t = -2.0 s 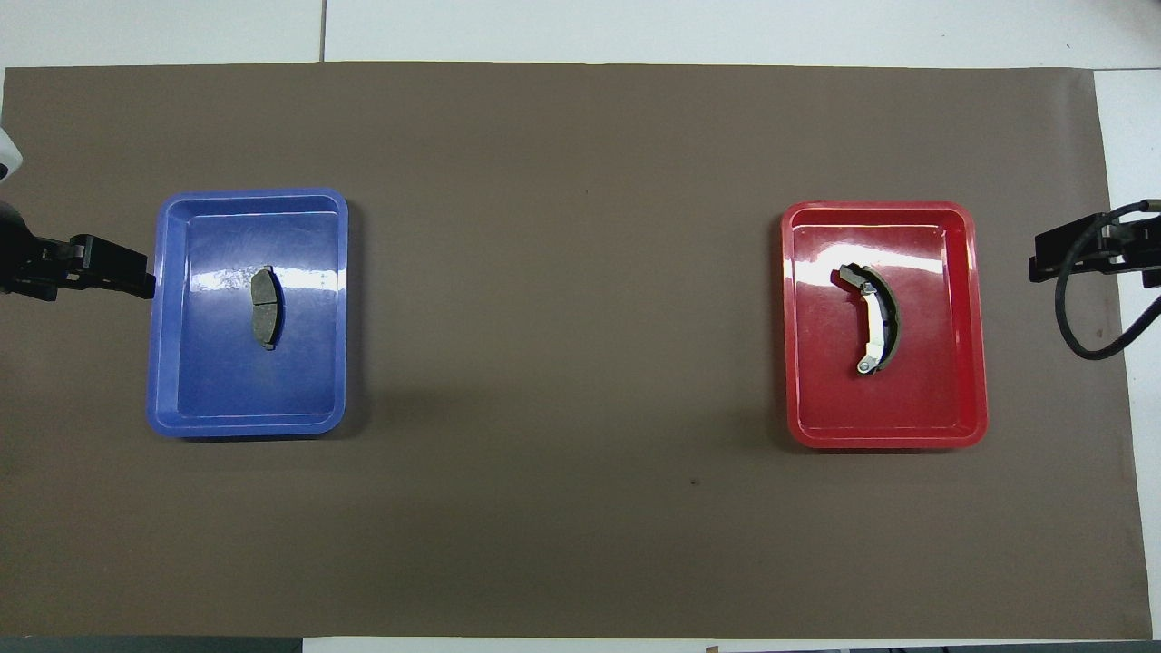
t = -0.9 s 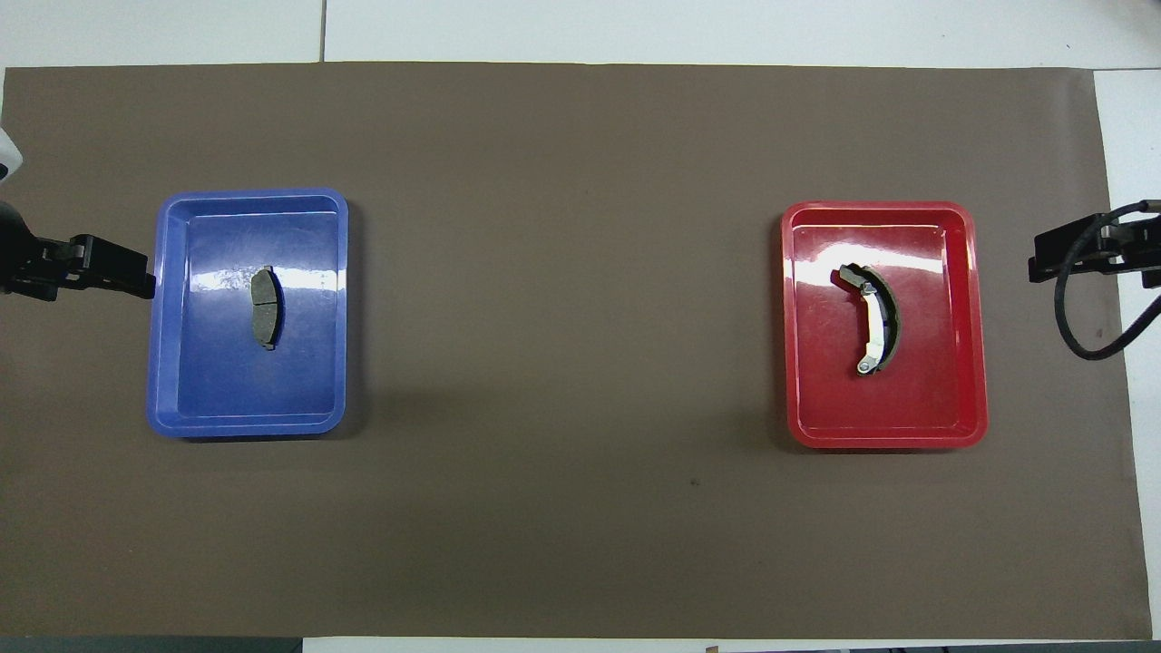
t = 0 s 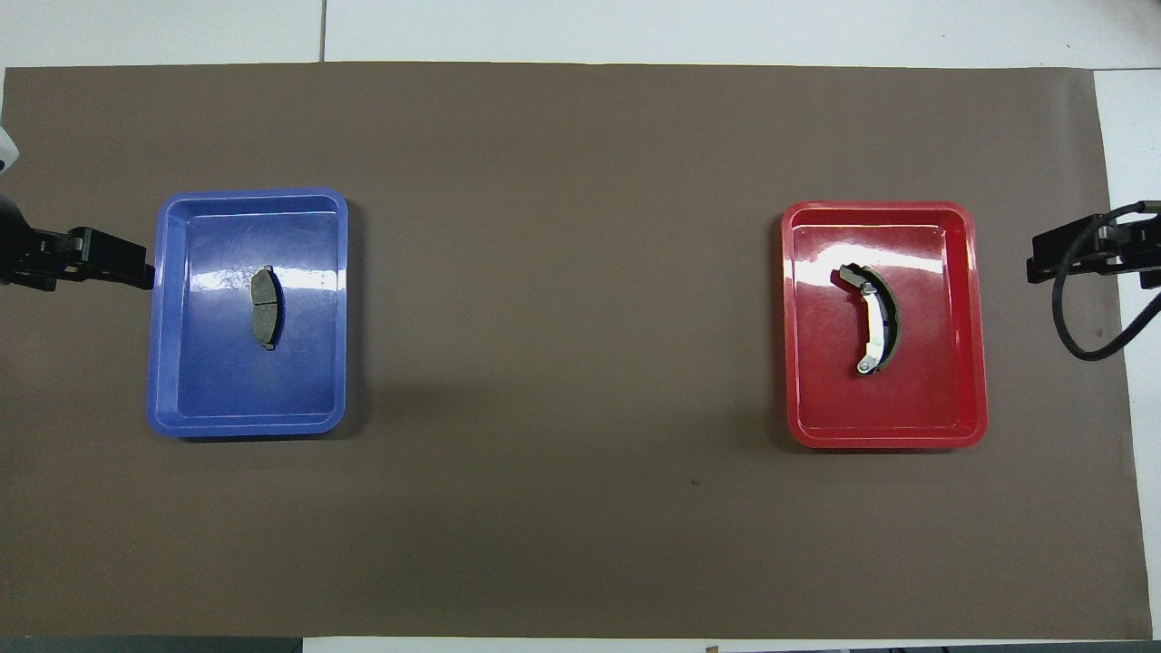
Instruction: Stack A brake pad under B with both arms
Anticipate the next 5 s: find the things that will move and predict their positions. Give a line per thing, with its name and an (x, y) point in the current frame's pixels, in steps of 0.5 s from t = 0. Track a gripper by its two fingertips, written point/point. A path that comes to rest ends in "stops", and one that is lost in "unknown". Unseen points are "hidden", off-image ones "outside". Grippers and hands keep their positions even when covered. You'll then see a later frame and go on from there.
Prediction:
small dark brake pad: (267, 307) (267, 307) (267, 307) (267, 307) (267, 307) (260, 311) (262, 296) (398, 308) (521, 333) (550, 337) (550, 337)
robot's left gripper: (142, 275)/(47, 277) (151, 276)/(58, 278) (185, 276)/(98, 277) (269, 268)/(199, 268) (294, 285)/(232, 286) (280, 295)/(242, 294) (267, 287)/(239, 284) (401, 277)/(373, 276) (536, 313)/(509, 316) (563, 320)/(537, 323) (558, 297)/(497, 308)
robot's right gripper: (1145, 275)/(1037, 270) (1145, 275)/(1037, 270) (1145, 275)/(1037, 270) (1145, 275)/(1036, 270) (1145, 275)/(1037, 271) (1146, 275)/(1037, 271) (1146, 275)/(1038, 271) (1147, 276)/(1039, 272) (1051, 281)/(962, 279) (947, 308)/(879, 312) (919, 325)/(856, 328)

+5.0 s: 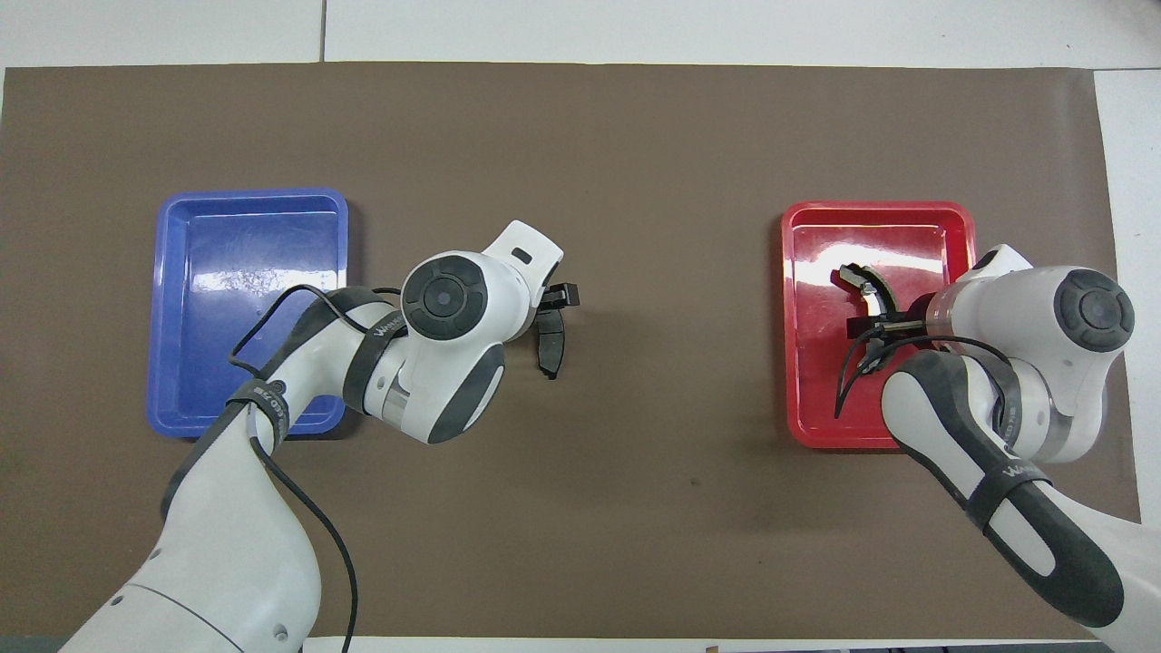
curved silver and black brake shoe: (873, 319) (873, 319) (878, 303) (718, 301) (604, 304) (564, 317) hidden hidden hidden (553, 343) (553, 343)
robot's left gripper: (554, 294)/(493, 306) (397, 270)/(326, 275) (213, 268)/(133, 262) (132, 306)/(44, 296) (130, 311)/(40, 301) (125, 311)/(35, 301) (125, 311)/(35, 301) (122, 306)/(30, 297) (122, 295)/(29, 290) stops
robot's right gripper: (917, 325)/(855, 328) (905, 320)/(858, 324) (897, 304)/(868, 307) (747, 303)/(716, 305) (624, 307)/(595, 306) (583, 326)/(554, 325) (582, 338)/(553, 338) (582, 340)/(554, 341) (587, 341)/(550, 342) (605, 324)/(540, 323) (827, 219)/(748, 206)

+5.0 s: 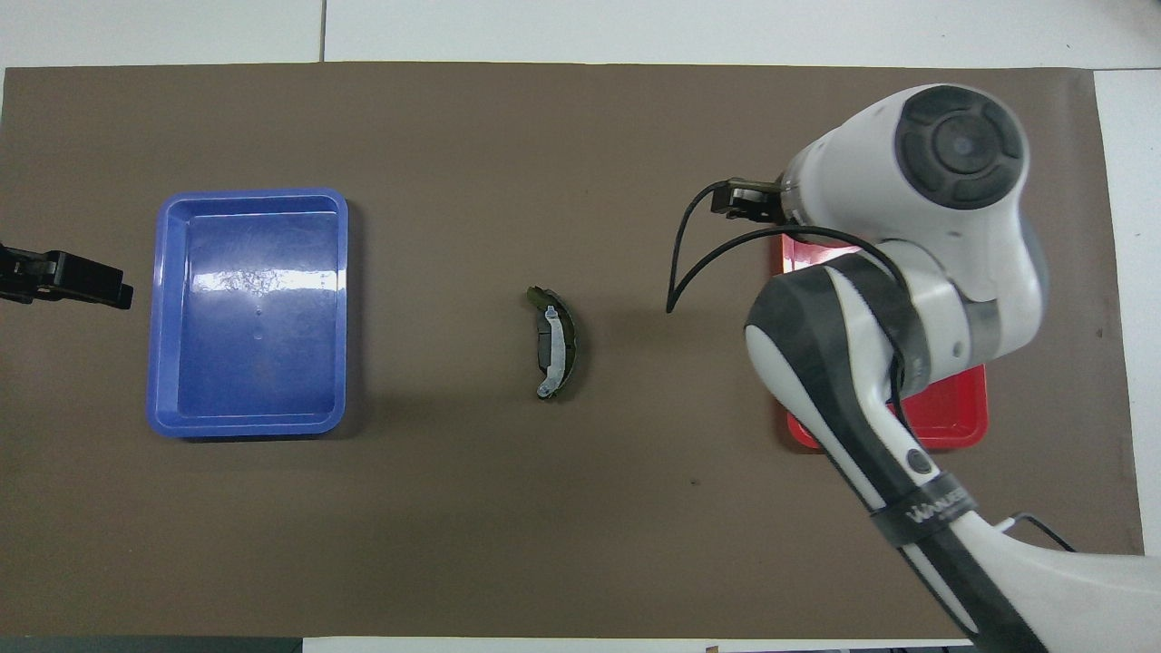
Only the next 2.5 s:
robot's right gripper: (805, 225)/(728, 212) (999, 215)/(908, 201) (1129, 284)/(1019, 271) (1148, 302)/(1038, 285) (1138, 299)/(1029, 285) (1142, 292)/(1034, 289)

